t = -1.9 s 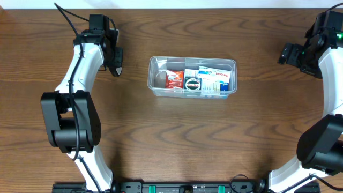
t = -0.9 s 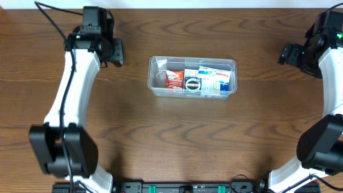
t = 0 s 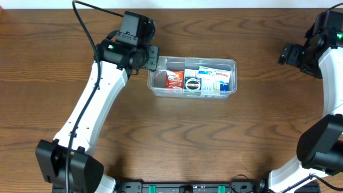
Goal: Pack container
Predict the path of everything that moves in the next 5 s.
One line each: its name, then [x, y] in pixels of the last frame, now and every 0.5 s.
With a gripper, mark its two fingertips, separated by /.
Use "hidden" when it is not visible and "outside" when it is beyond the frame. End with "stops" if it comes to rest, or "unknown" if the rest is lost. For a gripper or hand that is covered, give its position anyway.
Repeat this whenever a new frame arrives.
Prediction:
robot's left gripper: [146, 55]/[152, 56] [155, 60]/[161, 62] [156, 65]/[161, 66] [153, 65]/[159, 65] [154, 63]/[159, 63] [154, 63]/[160, 63] [154, 63]/[160, 64] [155, 65]/[161, 65] [154, 67]/[165, 68] [153, 66]/[167, 67] [108, 40]/[134, 39]

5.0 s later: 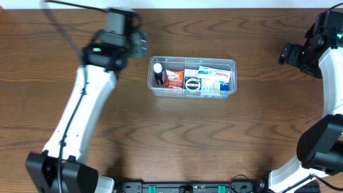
robot's left gripper: [108, 40]/[134, 39] [59, 50]/[89, 41] stops
robot's right gripper: [282, 60]/[309, 71] [282, 60]/[309, 71] [282, 60]/[309, 71] [282, 60]/[309, 71] [289, 54]/[318, 65] [308, 60]/outside [329, 192]/outside [301, 170]/[341, 170] [278, 110]/[313, 112] [262, 100]/[293, 100] [248, 105]/[280, 101]

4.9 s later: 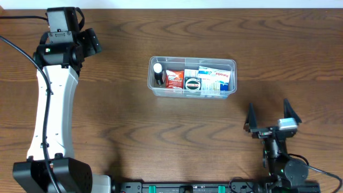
robot's left gripper: [59, 51]/[89, 41] [59, 51]/[89, 41] [59, 51]/[89, 41] [59, 51]/[89, 41] [59, 51]/[89, 41] [52, 51]/[84, 41] [40, 110]/[75, 95] [63, 126]/[90, 111] [77, 115]/[102, 105] [80, 113]/[109, 107] [81, 112]/[109, 107]
robot's right gripper: [250, 104]/[282, 100] [245, 109]/[275, 105] stops

